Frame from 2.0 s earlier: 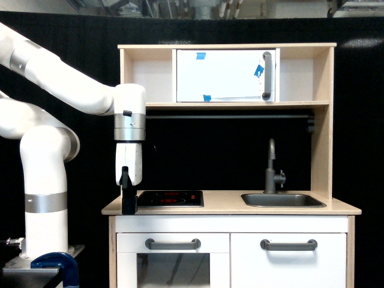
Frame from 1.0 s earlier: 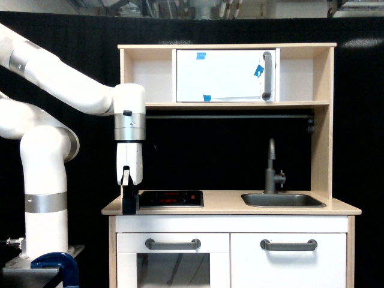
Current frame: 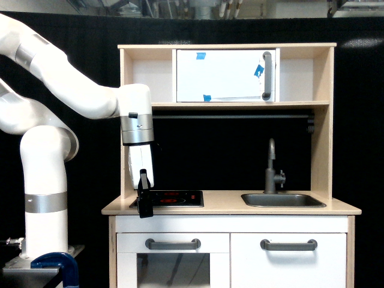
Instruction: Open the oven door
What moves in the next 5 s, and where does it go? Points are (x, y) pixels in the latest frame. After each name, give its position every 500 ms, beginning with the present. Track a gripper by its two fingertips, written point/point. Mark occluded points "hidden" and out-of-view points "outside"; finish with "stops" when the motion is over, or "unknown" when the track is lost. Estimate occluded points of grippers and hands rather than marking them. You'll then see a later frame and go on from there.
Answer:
gripper: (144, 206)/(149, 214) (157, 204)/(170, 211) (173, 198)/(191, 205) (188, 190)/(212, 196) (201, 182)/(230, 189) (207, 177)/(239, 183) (209, 173)/(241, 179) (209, 169)/(241, 175) (209, 165)/(242, 169) (209, 159)/(241, 161) (209, 157)/(242, 160)

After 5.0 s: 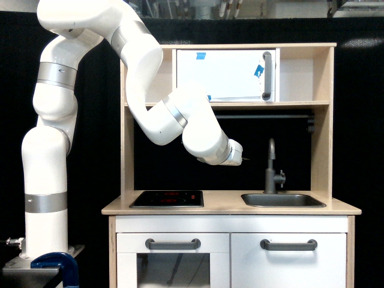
gripper: (209, 157)/(242, 160) (211, 157)/(243, 159) (215, 151)/(248, 153) (227, 124)/(259, 126) (235, 98)/(266, 99) (245, 81)/(275, 81) (249, 77)/(278, 77) (253, 77)/(282, 77) (255, 78)/(283, 78) stops

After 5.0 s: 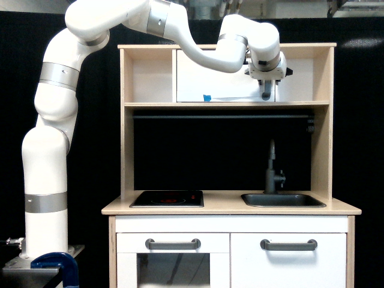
white toy oven door with blue tape: (226, 76) (226, 76) (226, 76) (225, 75) (225, 74) (225, 74) (224, 73) (223, 72) (223, 71) stops
gripper: (256, 79)/(283, 80) (266, 81)/(271, 81) (268, 82)/(268, 82) (267, 80)/(267, 80) (266, 79)/(266, 79) (266, 77)/(266, 77) (264, 77)/(264, 77) (262, 75)/(262, 75) (261, 74)/(261, 74) stops

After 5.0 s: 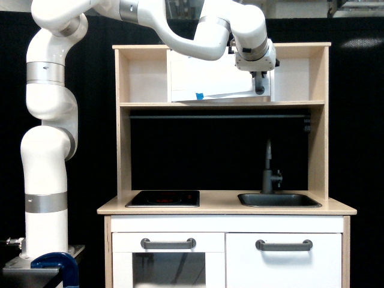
gripper: (258, 73)/(258, 73) (260, 72)/(260, 72) (258, 72)/(258, 72) (257, 72)/(257, 72) (256, 72)/(256, 72) (244, 71)/(269, 71) (243, 72)/(273, 72) (242, 72)/(272, 72) (238, 73)/(269, 73) (227, 75)/(259, 75) (220, 75)/(253, 75)

